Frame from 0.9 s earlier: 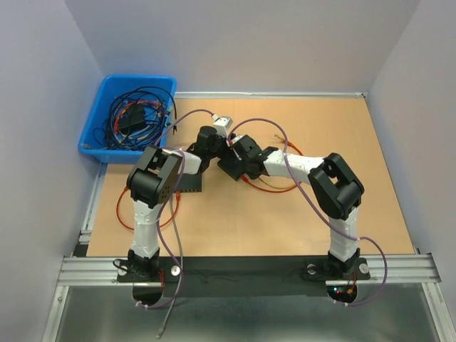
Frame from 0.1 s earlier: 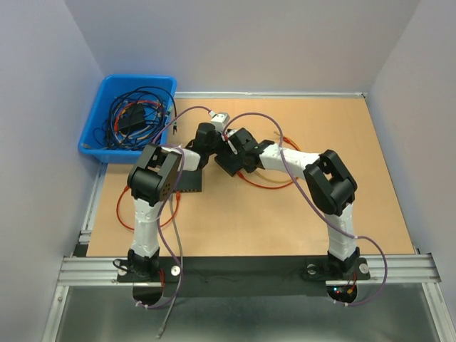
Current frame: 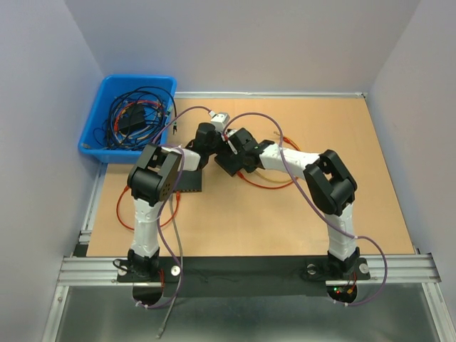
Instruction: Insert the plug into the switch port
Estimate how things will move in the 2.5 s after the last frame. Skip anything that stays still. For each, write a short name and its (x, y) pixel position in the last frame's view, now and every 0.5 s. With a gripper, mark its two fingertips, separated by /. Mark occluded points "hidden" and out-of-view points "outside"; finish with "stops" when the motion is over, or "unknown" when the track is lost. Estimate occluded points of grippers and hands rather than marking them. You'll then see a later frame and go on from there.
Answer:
robot's left gripper: (233, 147)/(241, 148) (232, 146)/(241, 148) (230, 148)/(240, 150) (208, 131)/(224, 132) (180, 159)/(198, 158) (140, 174)/(156, 167)
robot's right gripper: (249, 166)/(250, 165) (248, 166)/(250, 164) (237, 146)/(247, 140) (243, 153)/(264, 141) (251, 187)/(267, 176) (256, 186)/(273, 177)

